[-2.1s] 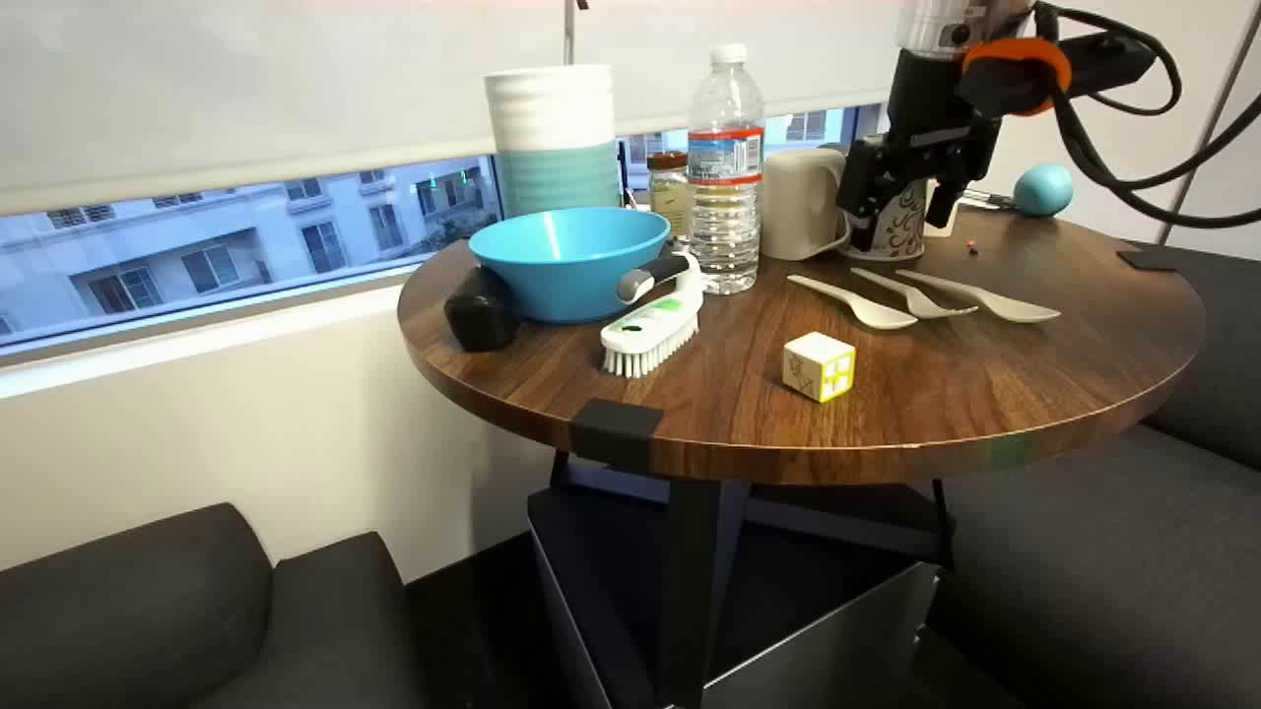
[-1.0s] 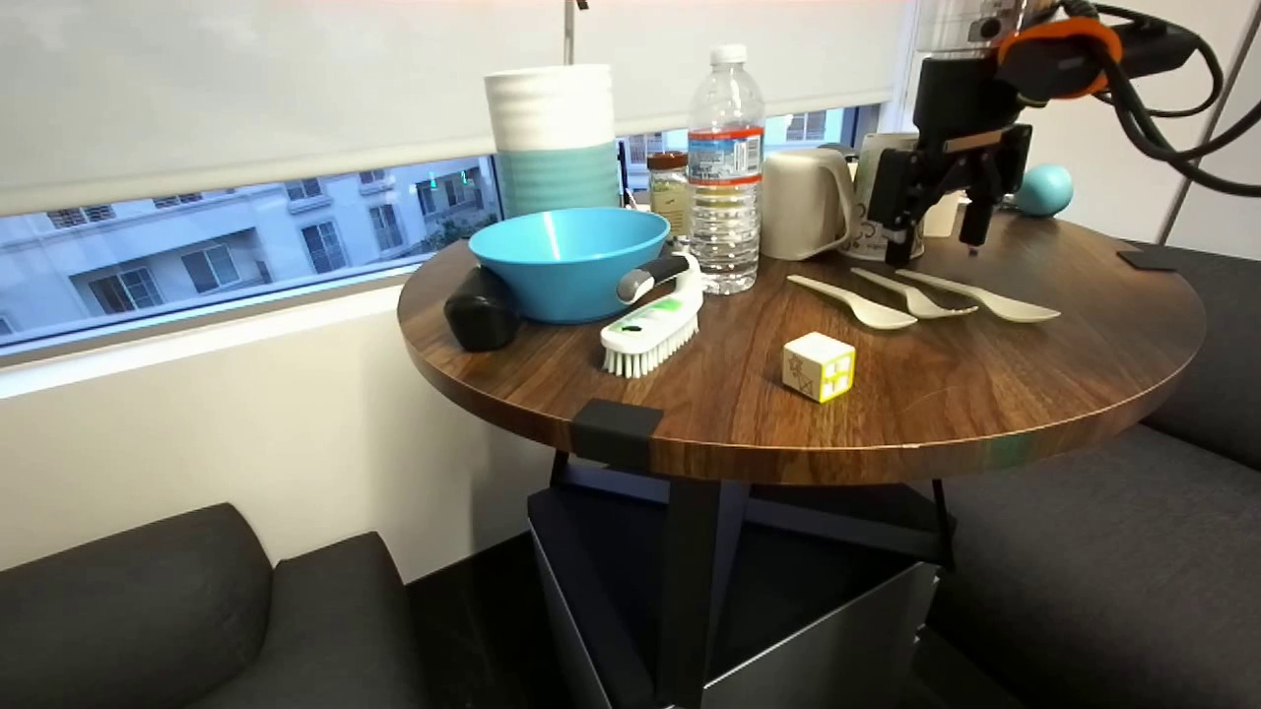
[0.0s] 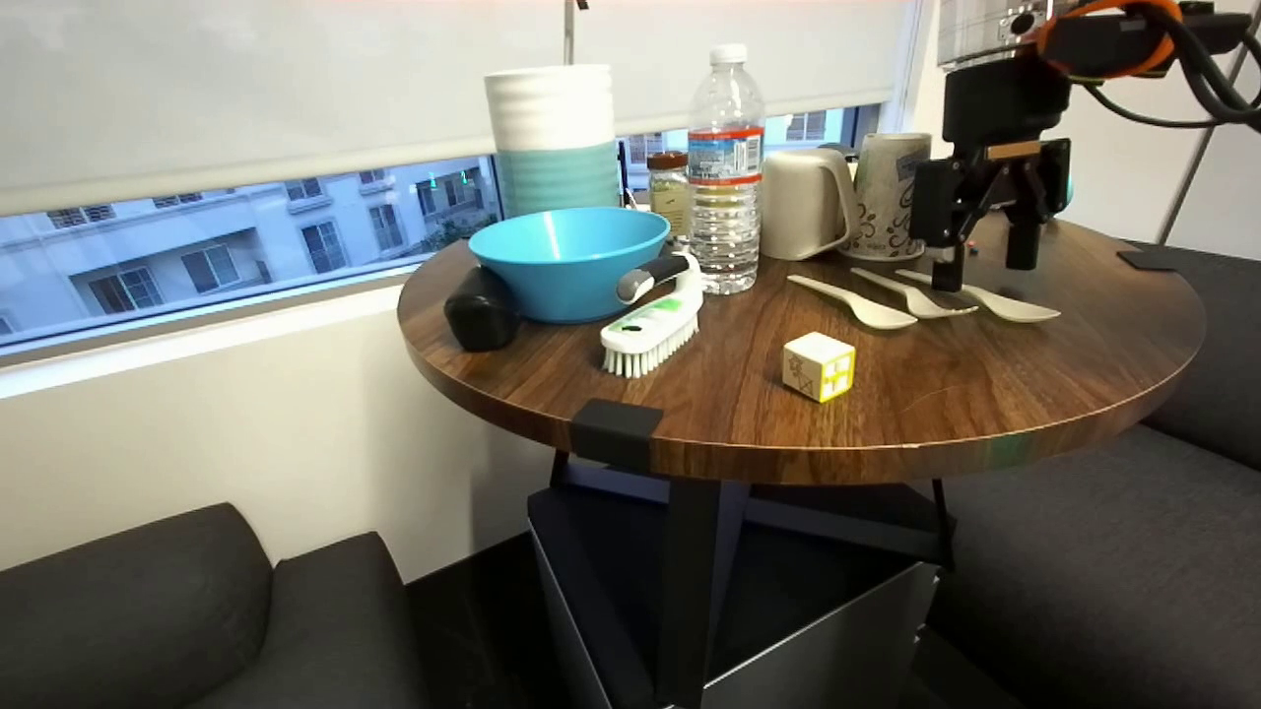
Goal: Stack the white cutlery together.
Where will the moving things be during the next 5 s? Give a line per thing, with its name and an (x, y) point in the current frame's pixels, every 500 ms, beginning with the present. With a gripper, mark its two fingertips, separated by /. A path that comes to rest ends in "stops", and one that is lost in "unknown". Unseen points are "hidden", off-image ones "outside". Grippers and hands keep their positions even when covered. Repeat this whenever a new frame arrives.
white plastic spoon: (981, 295) (987, 293) (991, 288) (954, 262) (903, 266) (868, 283) (860, 286) (854, 288) stops
gripper: (1017, 268)/(948, 290) (1007, 286)/(970, 298) (986, 289)/(976, 292) (952, 257)/(941, 258) (903, 270)/(892, 271) (857, 287)/(845, 288) (853, 290)/(840, 291) (856, 291)/(842, 292) (850, 289)/(837, 291) (850, 288)/(836, 290) (872, 280)/(816, 287)

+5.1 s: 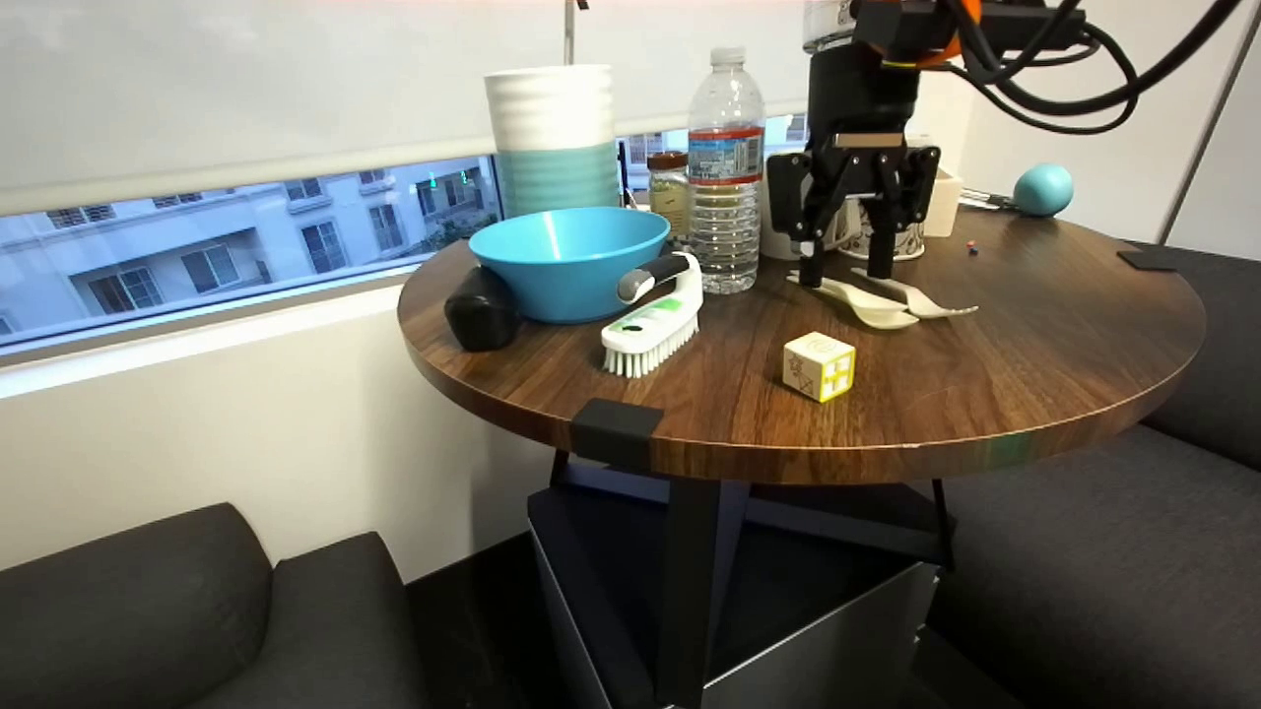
white plastic fork: (912, 293) (912, 293) (912, 293) (913, 293) (914, 293) (914, 292) (911, 277) (902, 262) (892, 265) (875, 267) (864, 274)
gripper: (876, 277)/(814, 286) (911, 258)/(824, 270) (909, 266)/(845, 275) (901, 273)/(856, 279) (896, 282)/(870, 286) (887, 284)/(876, 285) (884, 265)/(873, 267) (870, 249)/(860, 251) (859, 252)/(848, 253) (843, 254)/(832, 255) (834, 264)/(823, 266)

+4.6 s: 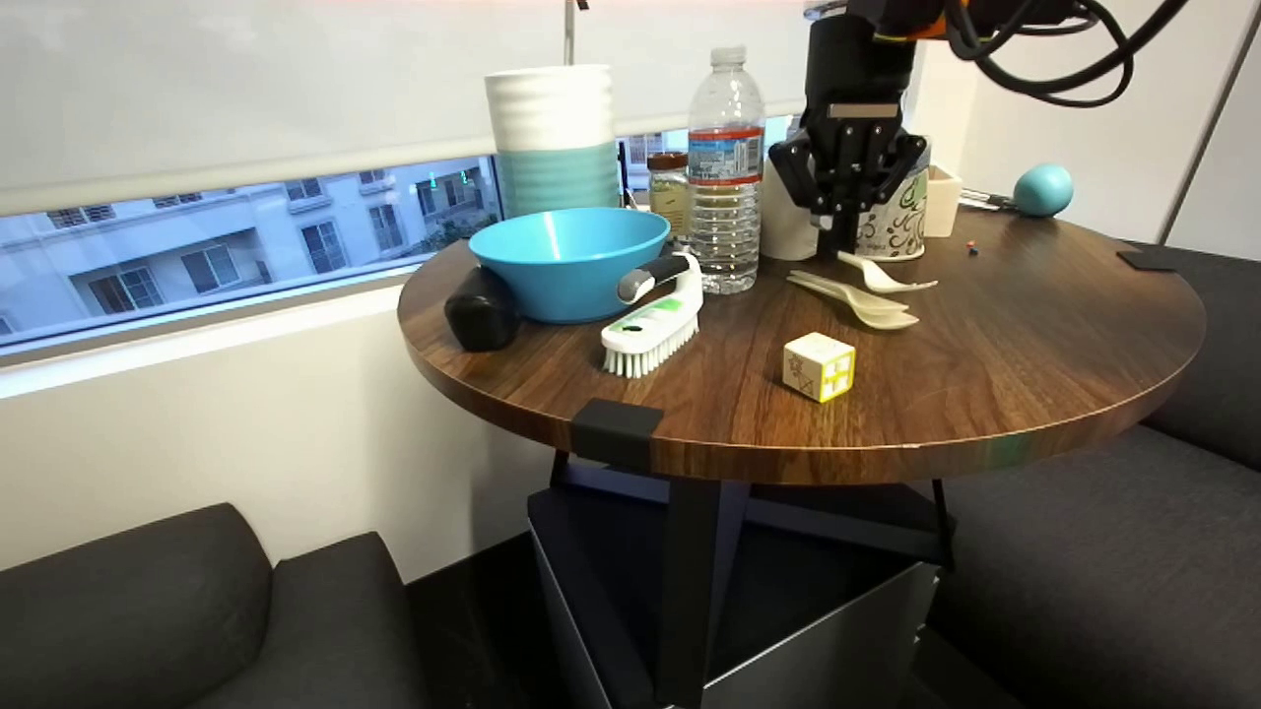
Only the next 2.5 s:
white plastic fork: (871, 268) (863, 276) (857, 284) stops
gripper: (840, 256)/(830, 257) (832, 265)/(822, 267) (829, 267)/(817, 269) (846, 263)/(799, 269) (875, 241)/(789, 251) (911, 217)/(819, 226)

